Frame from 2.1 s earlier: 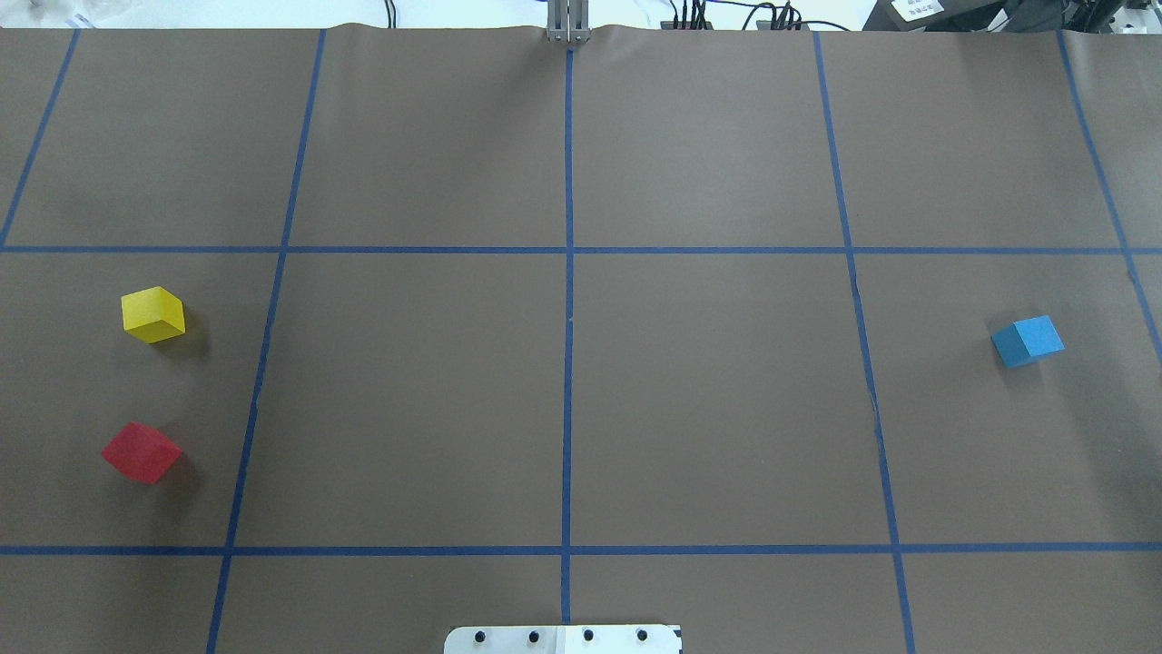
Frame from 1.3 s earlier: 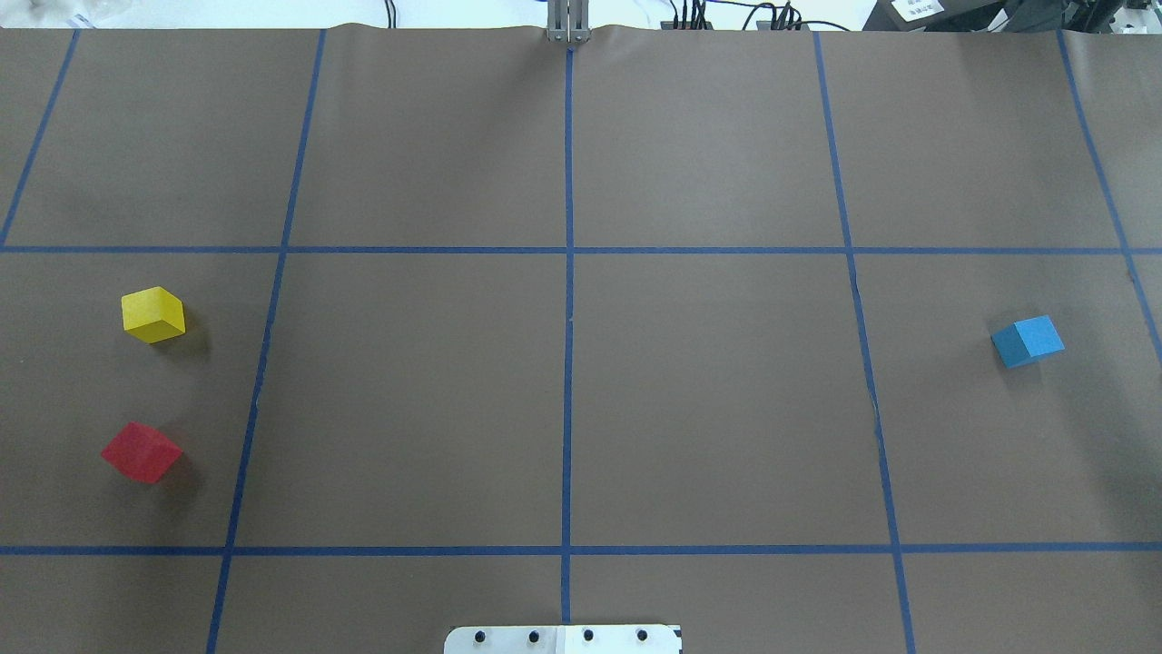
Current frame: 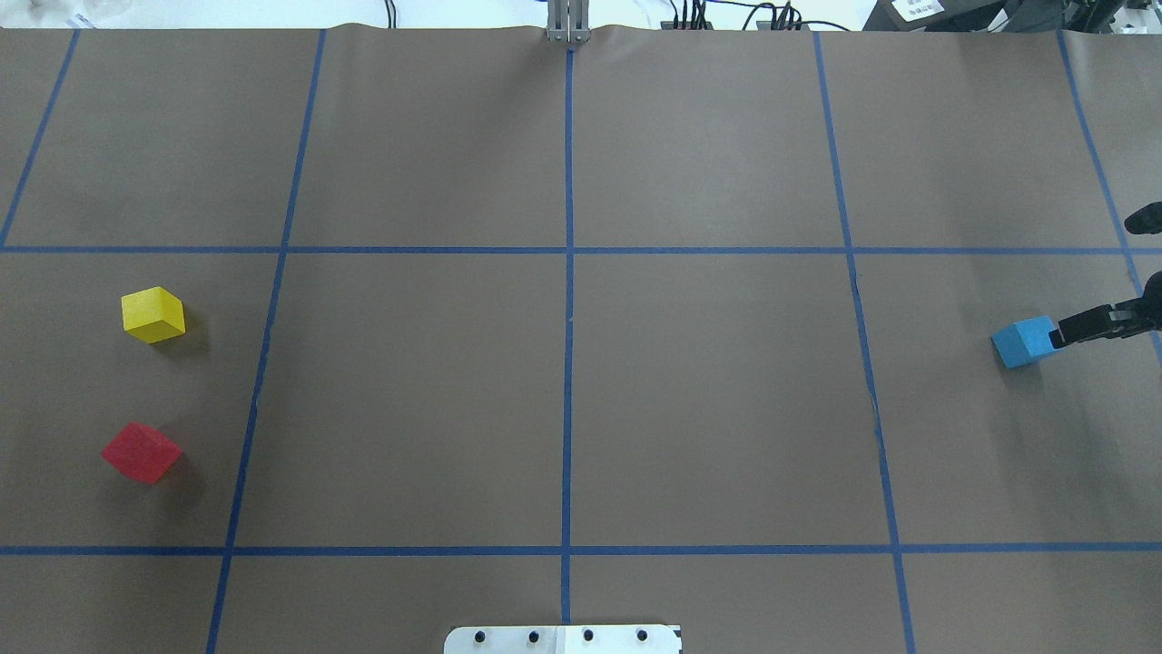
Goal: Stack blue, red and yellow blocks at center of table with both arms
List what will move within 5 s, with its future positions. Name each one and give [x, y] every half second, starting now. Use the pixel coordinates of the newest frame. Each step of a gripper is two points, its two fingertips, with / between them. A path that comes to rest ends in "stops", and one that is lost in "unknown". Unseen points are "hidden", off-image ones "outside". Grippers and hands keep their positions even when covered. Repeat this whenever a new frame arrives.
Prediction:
blue block: [1026, 342] [1026, 342] [1026, 342] [1026, 342] [1026, 342] [1006, 304] [827, 237] [631, 257] [584, 283] [577, 288] [571, 293]
robot's right gripper: [1056, 338]/[1118, 329] [1036, 355]/[1097, 343] [1021, 350]/[1081, 337] [1000, 353]/[1058, 340] [1003, 355]/[1042, 347] [988, 322]/[1021, 317] [803, 244]/[841, 238] [620, 269]/[659, 266] [569, 292]/[606, 292] [548, 297]/[585, 298] [535, 292]/[593, 293]

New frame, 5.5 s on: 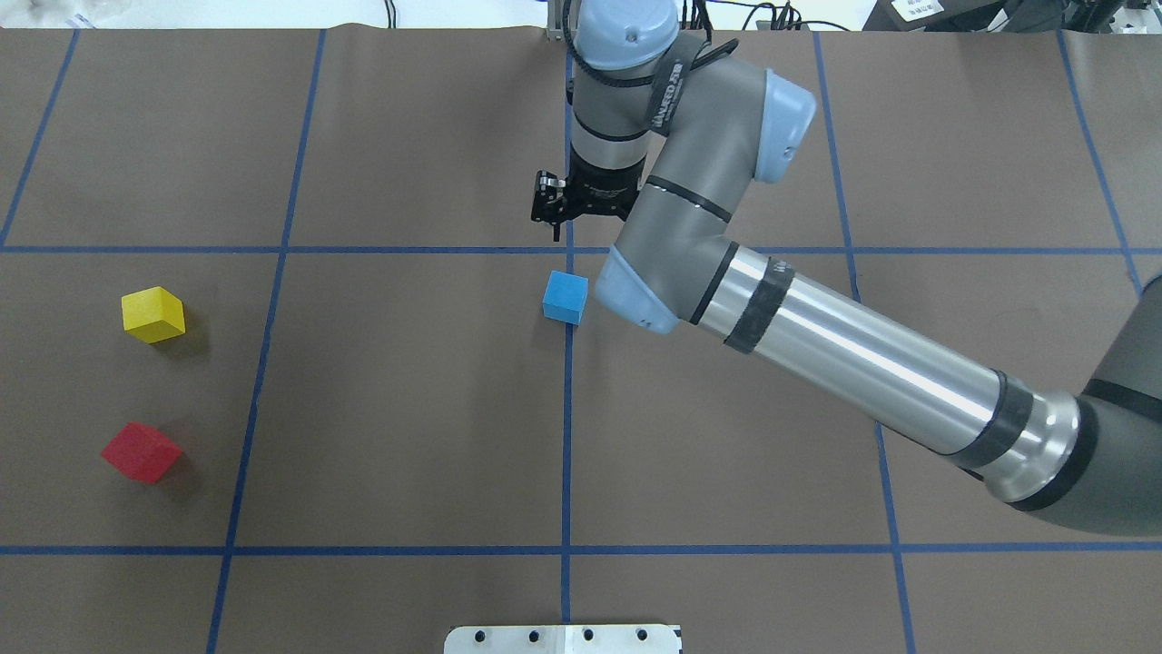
red block: [142, 452] [142, 452] [142, 452] [142, 452] [142, 452] [142, 452] [145, 452] [146, 452] [158, 452] [324, 366] [477, 287]
robot's left gripper: outside outside/[31, 305] [58, 380]/[124, 395] [90, 389]/[147, 423] [107, 403]/[161, 438] [108, 415]/[162, 450] [115, 435]/[167, 470] [125, 447]/[158, 470] [139, 450]/[172, 470] [295, 350]/[339, 364] [465, 286]/[511, 293]
robot's right gripper: [563, 235]/[633, 240] [699, 196]/[770, 193] [779, 189]/[849, 179] [803, 199]/[871, 190] [807, 203]/[876, 194] [808, 204]/[876, 195] [808, 203]/[876, 195] [808, 198]/[877, 190] [816, 190]/[885, 182] [902, 157]/[971, 145] [1068, 146]/[1134, 129]

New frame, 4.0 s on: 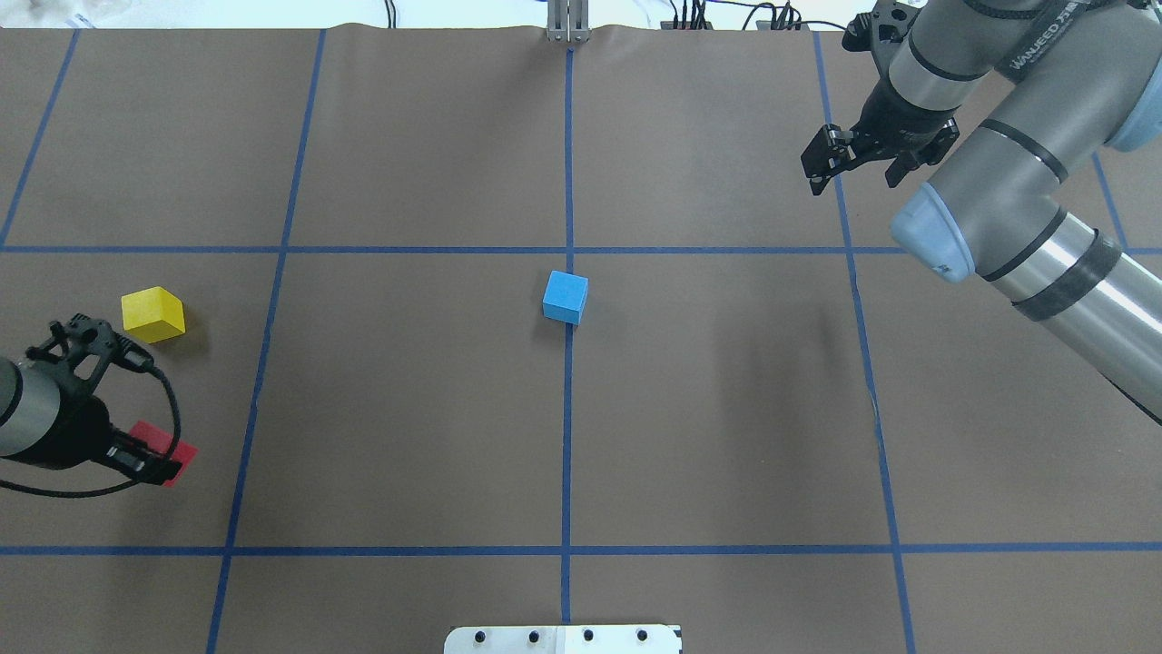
red block: [158, 452] [327, 364] [477, 286] [505, 282] [532, 277] [550, 276] [554, 275] [557, 273] stops
robot's left gripper: [140, 449]/[174, 469] [299, 349]/[343, 362] [467, 285]/[514, 292] [517, 269]/[559, 278] [528, 270]/[569, 280] [533, 279]/[573, 289] [539, 274]/[578, 284] [538, 274]/[578, 281] [541, 283]/[580, 290] [544, 282]/[582, 289] [542, 279]/[592, 288]
robot's right gripper: [816, 189]/[885, 182] [905, 156]/[974, 145] [1071, 146]/[1137, 130] outside outside outside outside stops

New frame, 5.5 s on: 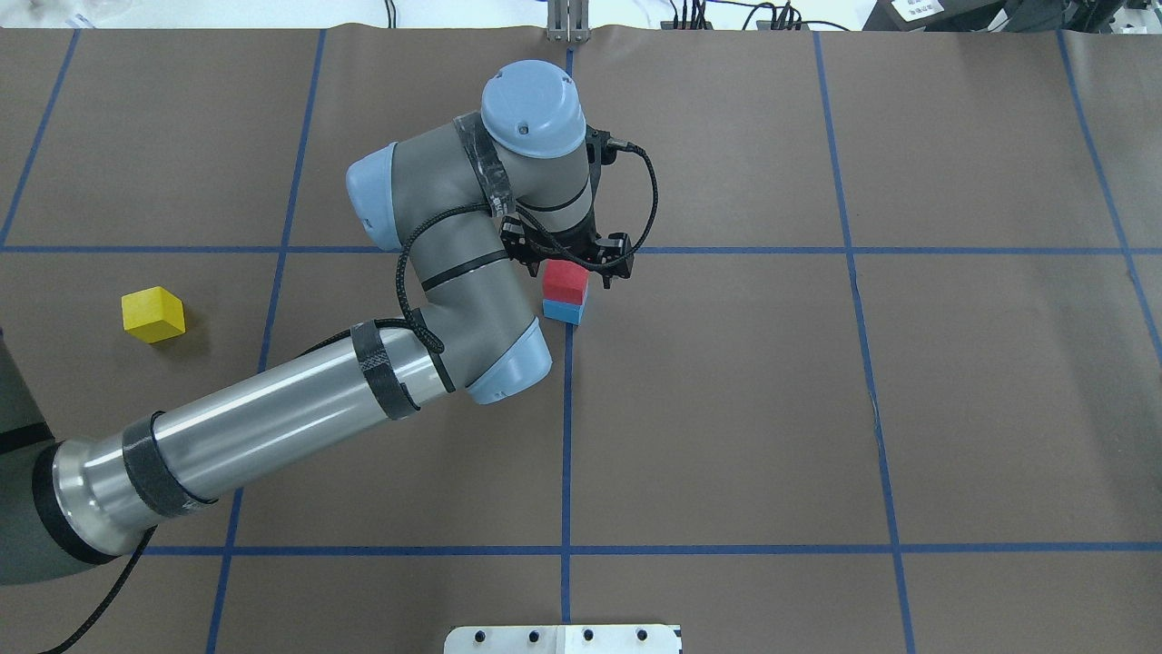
yellow block: [153, 314] [153, 314] [153, 314] [153, 314] [153, 314] [153, 314] [153, 314] [155, 314] [221, 300] [303, 282] [392, 268]
robot's left gripper: [538, 271]/[605, 283] [475, 237]/[549, 252] [192, 264]/[272, 278] [109, 283]/[188, 268] [108, 285]/[180, 268] [106, 298]/[179, 283] [116, 316]/[187, 304] [127, 319]/[185, 309] [151, 320]/[191, 314] [201, 273]/[246, 273] [428, 268]/[475, 271]

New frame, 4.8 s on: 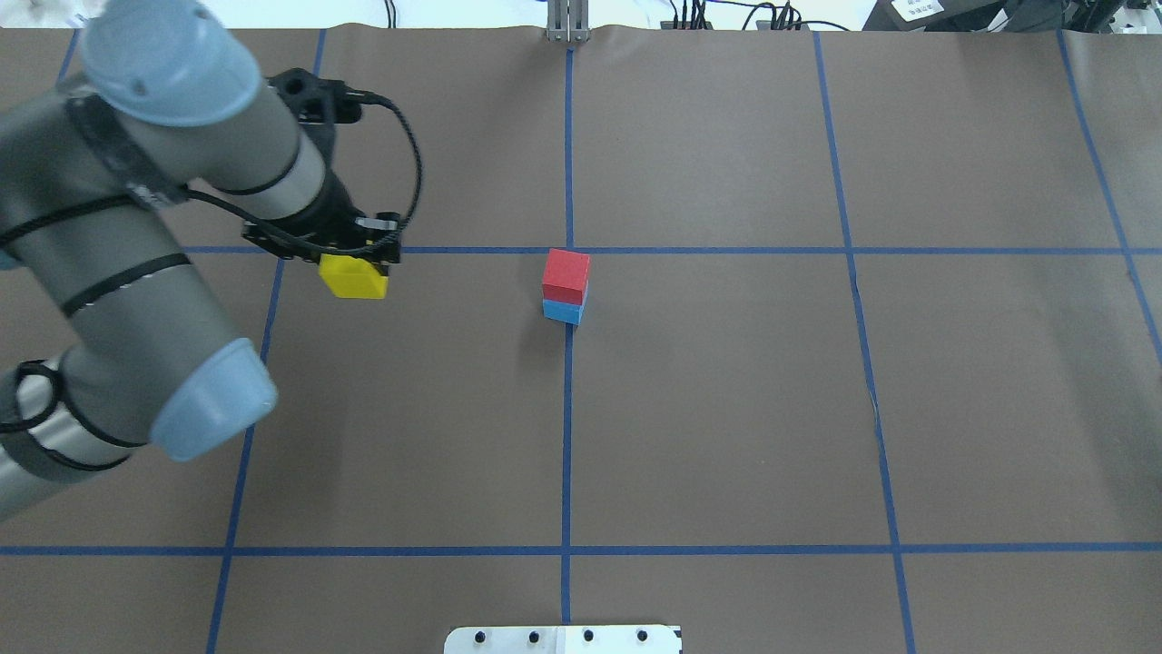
yellow block: [354, 271] [455, 264] [556, 257] [566, 253] stops
robot's left gripper: [334, 265]/[381, 267] [526, 264]/[571, 267] [552, 252]/[594, 259] [548, 246]/[589, 253] [546, 250]/[586, 258] [546, 252]/[586, 260] [544, 254]/[584, 261] [539, 260]/[600, 271] [527, 239]/[600, 250] [342, 234]/[421, 249] outside/[50, 224]

